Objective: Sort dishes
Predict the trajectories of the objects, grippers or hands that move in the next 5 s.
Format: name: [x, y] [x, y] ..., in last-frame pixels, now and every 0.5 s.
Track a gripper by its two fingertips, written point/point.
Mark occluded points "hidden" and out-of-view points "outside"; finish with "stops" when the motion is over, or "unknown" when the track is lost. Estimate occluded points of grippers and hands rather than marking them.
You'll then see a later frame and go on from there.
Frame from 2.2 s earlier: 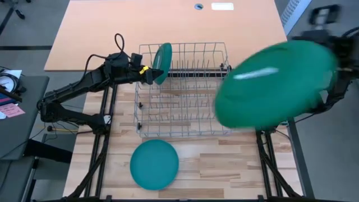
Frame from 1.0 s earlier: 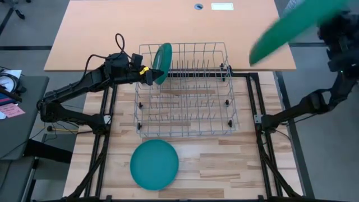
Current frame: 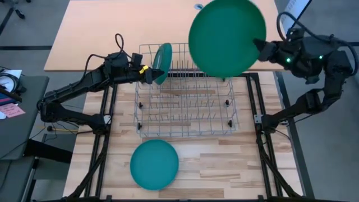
green plate: [227, 37] [217, 45] [217, 52] [220, 58] [226, 67] [224, 71] [220, 75] [220, 76] [217, 77] [210, 80] [210, 81]
robot's left gripper: [163, 70]/[165, 71] [165, 62]/[166, 63] [163, 59]/[165, 59] [168, 56]/[171, 55] [182, 62]/[185, 63] [193, 80]/[198, 85] [194, 85]/[201, 91] [186, 81]/[193, 86] [184, 73]/[191, 77] [187, 69]/[187, 69] [186, 69]/[186, 69]
robot's right gripper: [255, 40]/[255, 40] [246, 42]/[246, 42] [242, 43]/[243, 42] [241, 42]/[241, 42] [248, 51]/[248, 50] [245, 57]/[245, 57] [243, 61]/[243, 60] [243, 60]/[243, 60] [239, 61]/[239, 61] [229, 65]/[230, 65] [229, 66]/[230, 65]

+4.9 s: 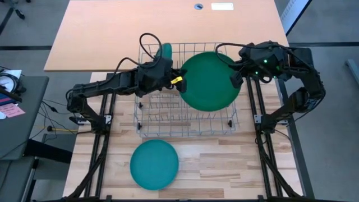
green plate: [210, 81] [210, 80] [208, 76] [207, 67] [206, 58] [206, 51] [205, 45] [202, 41] [196, 37] [189, 29] [181, 24]
robot's left gripper: [186, 69]/[187, 70] [186, 67]/[186, 67] [186, 59]/[186, 59] [180, 45]/[180, 45] [178, 41]/[178, 41] [176, 49]/[181, 53] [175, 44]/[180, 46] [172, 39]/[173, 39] [166, 32]/[166, 32] [156, 15]/[156, 15] [147, 14]/[147, 14]
robot's right gripper: [229, 66]/[230, 65] [229, 66]/[230, 65] [226, 70]/[232, 65] [229, 56]/[235, 48] [227, 44]/[229, 42] [234, 27]/[234, 27] [230, 20]/[230, 20] [226, 24]/[227, 23] [229, 43]/[233, 42] [214, 23]/[211, 30] [190, 7]/[184, 19]

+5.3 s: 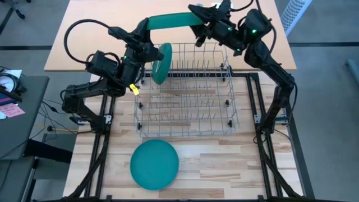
green plate: [176, 21] [179, 18] [182, 15] [197, 2] [215, 14] [204, 39] [194, 49] [203, 46] [202, 52] [211, 55] [207, 54]
robot's left gripper: [148, 17]/[148, 17] [152, 21]/[154, 22] [160, 38]/[166, 43] [158, 48]/[166, 52] [147, 55]/[153, 56] [129, 74]/[135, 75] [125, 79]/[131, 81] [128, 83]/[133, 83] [132, 83]/[137, 83] [134, 83]/[139, 83] [136, 82]/[141, 82]
robot's right gripper: [191, 5]/[186, 15] [192, 9]/[191, 10] [198, 8]/[198, 9] outside [229, 16]/[229, 16] [210, 49]/[210, 49] [197, 53]/[198, 53] [205, 51]/[205, 51] [217, 49]/[217, 49] [232, 63]/[232, 63] [212, 53]/[212, 53]

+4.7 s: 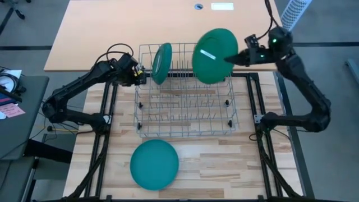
green plate: [215, 56] [203, 52] [196, 48] [192, 52] [191, 53] [190, 54] [188, 56] [187, 59] stops
robot's right gripper: [224, 58]/[224, 58] [208, 49]/[208, 50] [201, 43]/[201, 43] [193, 51]/[193, 51] [192, 51]/[192, 52] [189, 53]/[190, 53] [188, 56]/[189, 56] [186, 60]/[186, 60] [183, 62]/[184, 63] [184, 59]/[187, 60] [186, 56]/[191, 57]

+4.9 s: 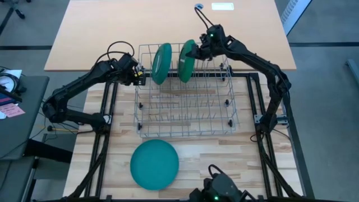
green plate: [187, 61] [188, 62] [188, 63] [189, 63] [189, 63] [189, 63] [190, 59] [191, 54] [191, 50] [191, 49] [183, 45]
robot's right gripper: [185, 55]/[189, 57] [189, 53]/[194, 54] [194, 61]/[199, 60] [194, 59]/[195, 59] [194, 58]/[195, 58] [195, 59]/[200, 59] [194, 58]/[195, 58] [192, 54]/[192, 54] [195, 47]/[195, 47] [189, 45]/[189, 45] [188, 37]/[188, 37]

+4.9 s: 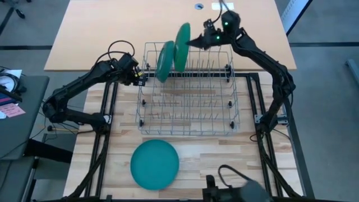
green plate: [182, 48] [188, 37] [189, 53] [183, 53] [185, 54] [185, 54] [184, 54] [183, 53] [185, 54] [186, 56] [186, 52]
robot's right gripper: [187, 42]/[187, 42] [195, 36]/[195, 36] [192, 49]/[192, 49] [191, 41]/[191, 41] [190, 45]/[190, 45] [190, 50]/[190, 50] [188, 52]/[188, 52] [189, 49]/[189, 49] [193, 49]/[193, 49] [190, 54]/[190, 54] [192, 51]/[192, 51]

